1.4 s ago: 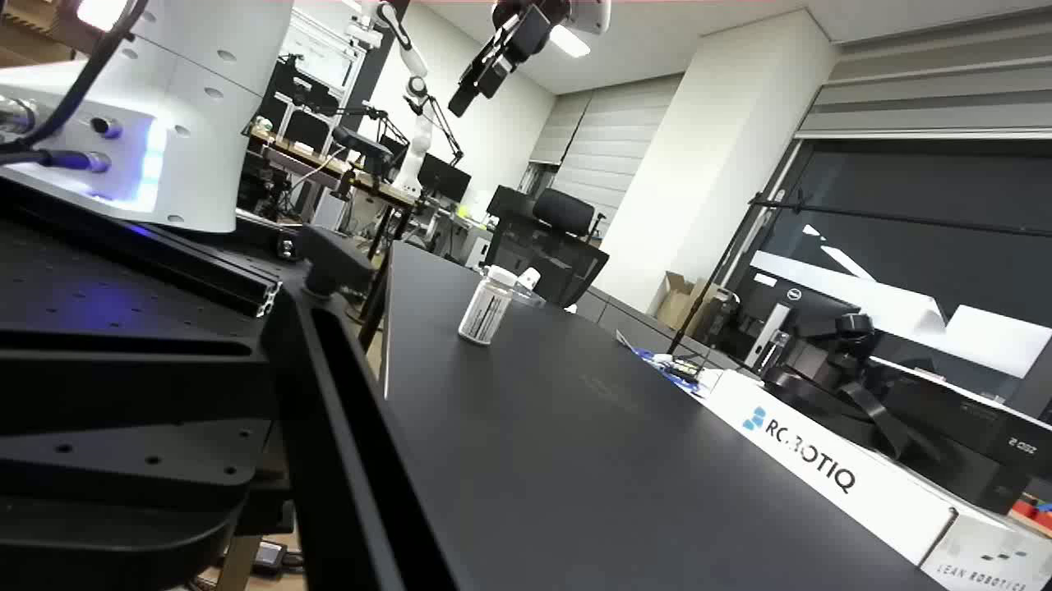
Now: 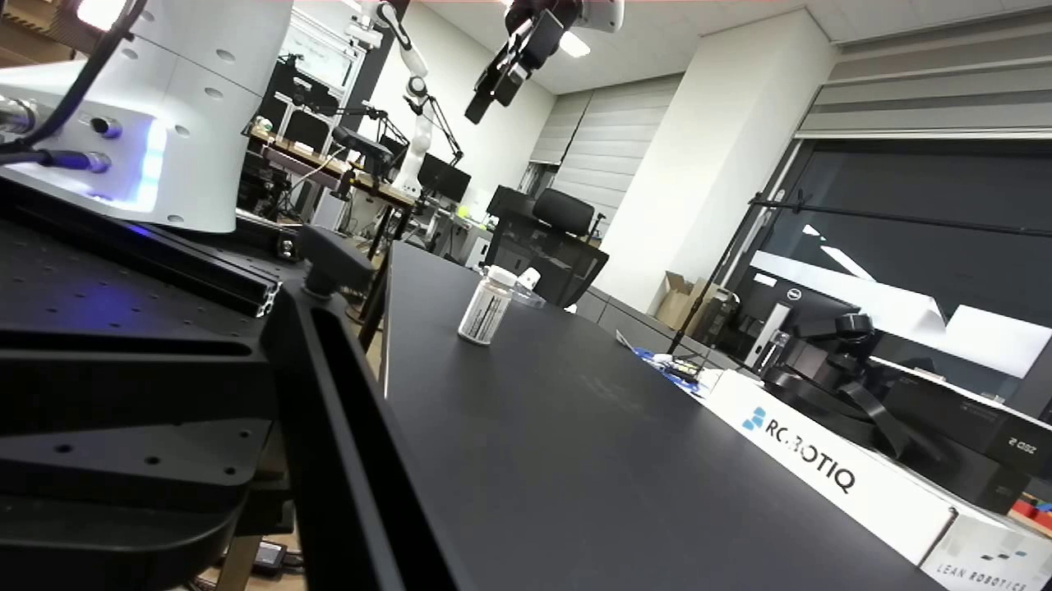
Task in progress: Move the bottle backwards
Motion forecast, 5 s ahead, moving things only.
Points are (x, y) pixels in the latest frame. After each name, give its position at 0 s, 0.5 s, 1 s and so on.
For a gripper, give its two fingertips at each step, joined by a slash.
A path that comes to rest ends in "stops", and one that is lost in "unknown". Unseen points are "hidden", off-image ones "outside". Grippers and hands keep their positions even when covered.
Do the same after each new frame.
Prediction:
gripper: (500, 103)/(473, 120) (498, 104)/(471, 120) (536, 122)/(507, 134) (579, 164)/(553, 168) (567, 220)/(545, 216) (558, 240)/(537, 233) (547, 247)/(526, 238) (530, 271)/(510, 256) (515, 286)/(496, 268) (507, 302)/(489, 281) (493, 311)/(482, 298)

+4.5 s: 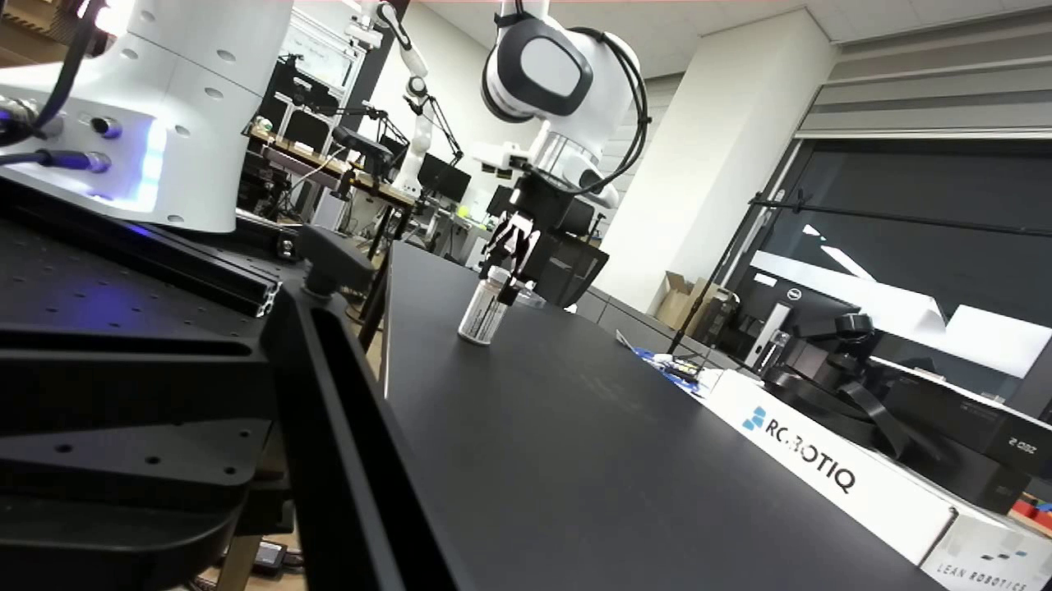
small white bottle: (487, 305) (492, 300) (507, 278) (519, 254) (519, 254) (565, 257) (615, 271) (610, 287) (587, 303) (575, 315) (575, 318)
gripper: (506, 303)/(488, 282) (493, 311)/(482, 297) (516, 277)/(502, 269) (528, 255)/(511, 249) (527, 255)/(511, 249) (564, 255)/(547, 249) (631, 273)/(612, 265) (625, 289)/(607, 280) (591, 306)/(574, 295) (584, 319)/(568, 308) (595, 317)/(571, 303)

